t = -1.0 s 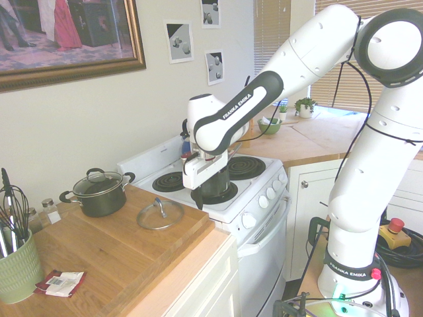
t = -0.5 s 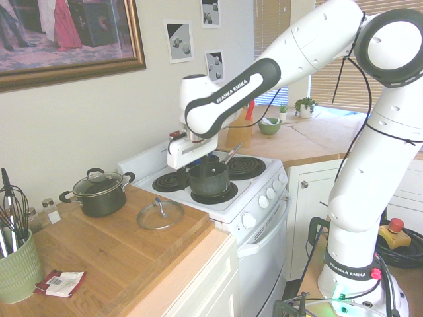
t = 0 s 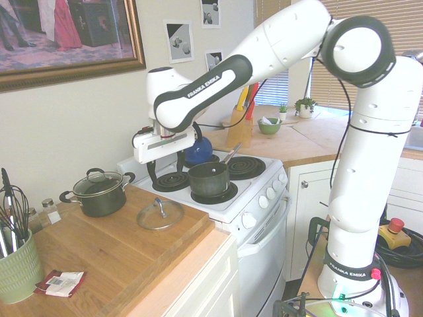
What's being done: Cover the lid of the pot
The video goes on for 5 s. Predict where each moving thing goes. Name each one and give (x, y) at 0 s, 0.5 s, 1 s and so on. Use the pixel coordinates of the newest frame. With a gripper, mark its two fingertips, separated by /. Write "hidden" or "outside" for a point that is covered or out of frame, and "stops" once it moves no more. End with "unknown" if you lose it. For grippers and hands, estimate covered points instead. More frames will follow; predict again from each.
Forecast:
glass lid with metal handle: (160, 214) (160, 214) (160, 214) (160, 214) (160, 214) (160, 214) (161, 209) (163, 180) (175, 162) (188, 160) (200, 161)
robot gripper: (156, 184)/(179, 175) (149, 203)/(176, 192) (150, 213)/(176, 202) (152, 212)/(175, 202) (155, 211)/(169, 205) (155, 209)/(161, 205) (157, 203)/(162, 200) (159, 174)/(164, 172) (171, 155)/(175, 154) (184, 153)/(188, 152) (196, 155)/(201, 155)

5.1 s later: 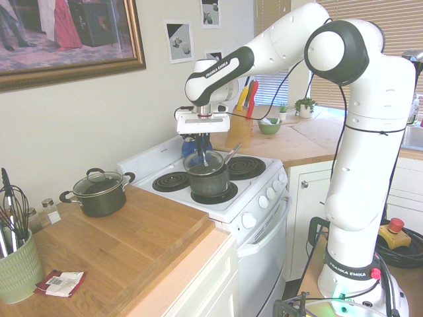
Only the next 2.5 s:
robot gripper: (200, 156)/(204, 155) (200, 158)/(204, 158) (200, 156)/(205, 155) (202, 157)/(206, 157) (204, 160)/(208, 160) (204, 164)/(209, 162)

